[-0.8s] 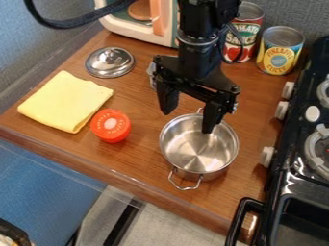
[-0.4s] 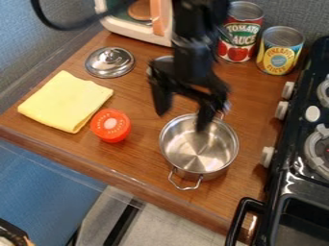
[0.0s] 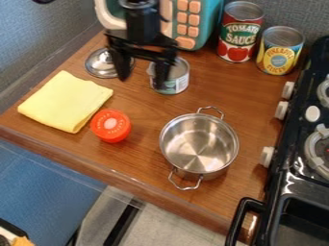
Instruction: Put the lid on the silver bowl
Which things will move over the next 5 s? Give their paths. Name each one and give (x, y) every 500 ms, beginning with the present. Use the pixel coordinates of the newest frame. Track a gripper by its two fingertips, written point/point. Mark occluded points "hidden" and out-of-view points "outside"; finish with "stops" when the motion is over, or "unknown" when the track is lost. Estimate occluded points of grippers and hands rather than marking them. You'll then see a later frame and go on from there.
silver lid: (109, 62) (109, 62) (109, 62) (109, 62) (110, 51) (112, 38) (159, 66) (201, 112) (203, 135) (197, 143) (194, 144)
black robot gripper: (123, 79)/(158, 88) (115, 72)/(146, 79) (107, 64)/(134, 71) (99, 57)/(123, 62) (101, 45)/(119, 49) (106, 31)/(118, 35) (150, 60)/(161, 65) (192, 106)/(204, 111) (195, 128)/(207, 134) (189, 138)/(201, 143) (186, 141)/(197, 146)

